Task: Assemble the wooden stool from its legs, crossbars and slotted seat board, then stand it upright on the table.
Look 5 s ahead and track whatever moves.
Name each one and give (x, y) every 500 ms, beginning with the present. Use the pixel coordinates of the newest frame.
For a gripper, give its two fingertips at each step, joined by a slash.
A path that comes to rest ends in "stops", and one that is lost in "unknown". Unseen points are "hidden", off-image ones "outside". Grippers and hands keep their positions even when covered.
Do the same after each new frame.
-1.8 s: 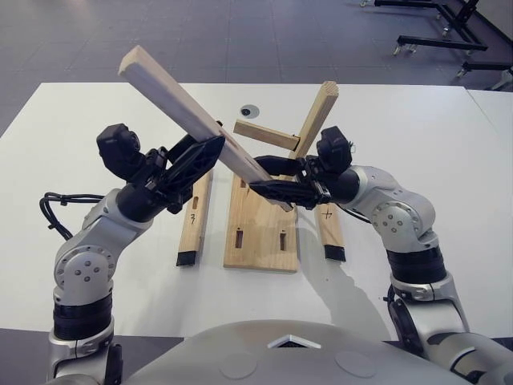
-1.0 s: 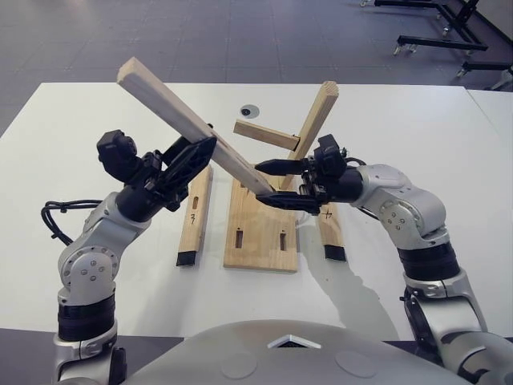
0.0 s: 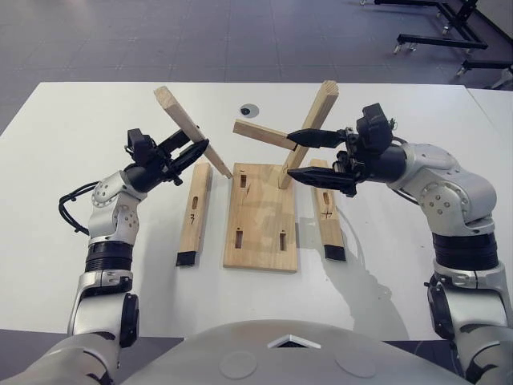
wooden stool leg: (191, 131) (198, 137) (206, 144) (209, 151) (206, 159) (205, 159) (210, 152) (217, 146) (221, 147) stops
wooden stool leg marked 2: (310, 132) (316, 135) (321, 137) (321, 140) (311, 147) (307, 149) (309, 148) stops
short wooden crossbar: (266, 135) (271, 136) (276, 137) (275, 141) (265, 150) (261, 153) (263, 152) stops
slotted wooden seat board: (261, 218) (265, 220) (268, 222) (269, 227) (265, 235) (264, 239) (267, 238) stops
left gripper: (197, 127)/(209, 140) (206, 133)/(214, 149) (215, 139)/(220, 157) (220, 147)/(222, 167) (219, 157)/(220, 178) (218, 158)/(219, 180) (219, 152)/(222, 171) (222, 146)/(226, 162) (225, 148)/(230, 163) stops
right gripper: (286, 136)/(287, 172) (285, 139)/(287, 175) (283, 142)/(287, 178) (282, 142)/(288, 179) (282, 137)/(289, 177) (280, 77)/(282, 130) (261, 61)/(262, 118) (239, 84)/(241, 137) (250, 49)/(236, 102) (252, 47)/(234, 98) (249, 67)/(235, 115)

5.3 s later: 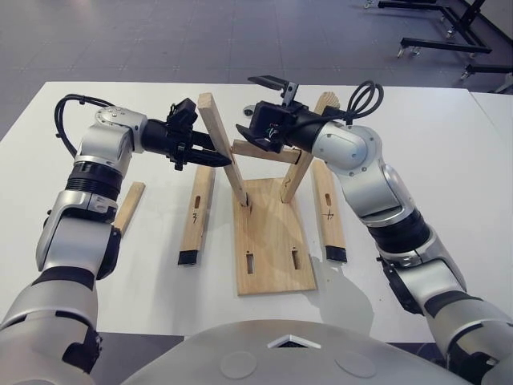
wooden stool leg: (222, 147) (223, 147) (228, 148) (234, 150) (233, 149) (232, 148) (230, 149) (227, 152) (224, 156) (220, 160) (221, 159)
wooden stool leg marked 2: (310, 146) (310, 146) (314, 148) (320, 151) (320, 150) (320, 150) (318, 149) (315, 149) (311, 148) stops
short wooden crossbar: (266, 152) (266, 155) (269, 160) (274, 163) (274, 162) (273, 162) (272, 162) (269, 163) (266, 164) (262, 168) (263, 168)
left gripper: (227, 148)/(232, 163) (227, 148)/(232, 162) (231, 149)/(237, 165) (230, 150)/(237, 170) (212, 147)/(221, 171) (195, 144)/(205, 172) (186, 135)/(198, 164) (188, 118)/(205, 142) (191, 101)/(212, 120) (165, 109)/(190, 127) (169, 116)/(192, 137)
right gripper: (248, 79)/(236, 125) (249, 95)/(241, 139) (249, 103)/(243, 145) (270, 91)/(261, 130) (317, 57)/(297, 88) (363, 24)/(333, 47) (383, 21)/(352, 38) (364, 63)/(343, 80) (344, 106)/(335, 121) (341, 108)/(330, 124) (340, 107)/(330, 124)

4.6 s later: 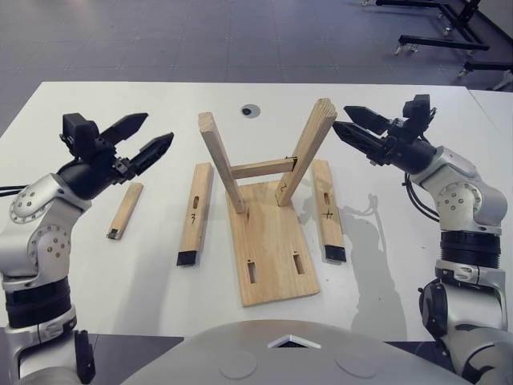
wooden stool leg: (220, 160) (222, 159) (226, 153) (231, 147) stops
short wooden crossbar: (262, 168) (263, 167) (267, 163) (271, 158) stops
slotted wooden seat board: (270, 244) (270, 243) (271, 239) (271, 233) (268, 231) stops
left gripper: (148, 114)/(173, 133) (177, 117)/(199, 138) (193, 114)/(213, 137) (201, 107)/(220, 132) (153, 68)/(181, 89) (172, 2)/(206, 12) (226, 27)/(255, 42) (137, 4)/(182, 6) (118, 156)/(148, 161) (116, 197)/(141, 200) (116, 211)/(139, 212)
right gripper: (344, 107)/(333, 124) (339, 106)/(330, 124) (339, 108)/(329, 127) (341, 112)/(329, 131) (354, 81)/(335, 100) (358, 2)/(332, 7) (312, 40)/(292, 69) (367, 6)/(349, 14) (378, 67)/(353, 69) (371, 80)/(346, 84) (363, 82)/(341, 86)

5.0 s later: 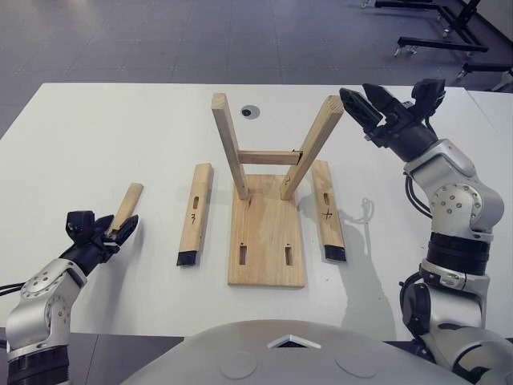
short wooden crossbar: (125, 212) (146, 146) (166, 81) (202, 26) (261, 36) (280, 38) (289, 35) (418, 65) (364, 179) (356, 181) (351, 180)
left gripper: (115, 215)/(138, 216) (133, 151)/(156, 157) (151, 88)/(174, 99) (187, 30)/(209, 48) (242, 39)/(260, 60) (254, 49)/(270, 70) (246, 45)/(269, 72) (143, 23)/(183, 47) (103, 30)/(147, 48) (119, 32)/(159, 51) (128, 32)/(166, 52)
right gripper: (363, 84)/(341, 88) (361, 54)/(341, 57) (360, 24)/(341, 25) (340, 0)/(322, 0) (300, 0)/(283, 0) (295, 5)/(279, 1) (311, 0)/(295, 0) (447, 46)/(434, 39) (372, 165)/(362, 163) (364, 168)/(355, 166) (359, 167)/(350, 165)

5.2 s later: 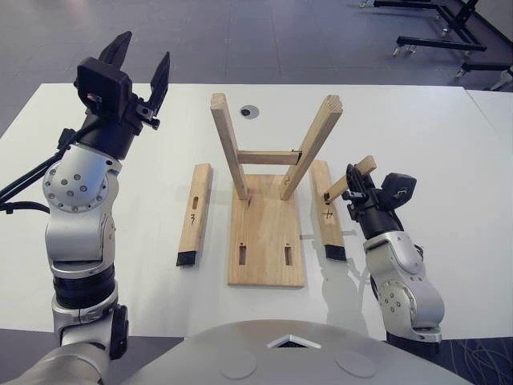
short wooden crossbar: (350, 180) (354, 177) (363, 170) (364, 165) (362, 164) (362, 165) (362, 165) (362, 164) (359, 163) stops
wooden stool leg marked 4: (328, 211) (336, 207) (349, 200) (350, 195) (350, 194) (350, 194) (350, 194) stops
left gripper: (131, 31)/(168, 51) (130, 31)/(167, 51) (129, 30)/(167, 49) (131, 34)/(169, 52) (134, 40)/(170, 58) (133, 39)/(170, 57) (133, 36)/(169, 54) (132, 35)/(168, 54) (128, 45)/(165, 62) (123, 56)/(161, 71) (126, 63)/(164, 77)
right gripper: (358, 166)/(349, 164) (361, 163)/(351, 162) (369, 163)/(355, 161) (373, 141)/(355, 142) (389, 84)/(365, 89) (391, 67)/(366, 74) (374, 95)/(351, 103) (376, 95)/(354, 101) (378, 128)/(356, 133) (379, 171)/(358, 173) (375, 191)/(353, 193)

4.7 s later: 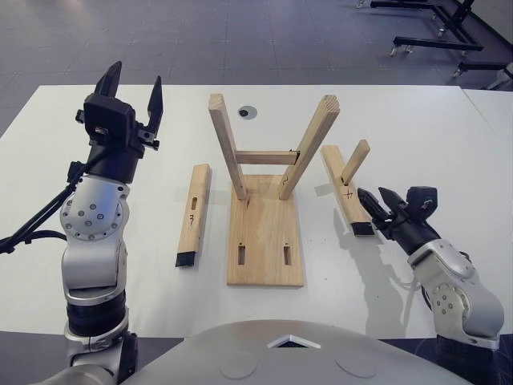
short wooden crossbar: (355, 162) (358, 161) (361, 160) hidden hidden (368, 25) (326, 60) (309, 74) (304, 85) (279, 79) (263, 128)
wooden stool leg marked 4: (347, 191) (348, 191) (355, 171) (390, 69) (368, 22) (271, 56) (220, 83) (215, 106) (214, 116) (199, 119) (176, 139)
left gripper: (121, 61)/(159, 75) (129, 64)/(166, 79) (140, 65)/(174, 78) (165, 57)/(185, 65) (205, 65)/(214, 75) (240, 84)/(250, 101) (241, 85)/(254, 97) (248, 82)/(253, 92) (244, 90)/(249, 98) (223, 87)/(224, 94) (211, 115)/(215, 136)
right gripper: (379, 188)/(358, 188) (372, 193)/(349, 197) (372, 180)/(348, 184) (402, 89)/(379, 89) (383, 54)/(363, 61) (307, 103)/(293, 128) (273, 134)/(265, 163) (269, 144)/(261, 171) (267, 150)/(261, 177) (278, 180)/(269, 214) (344, 134)/(339, 174)

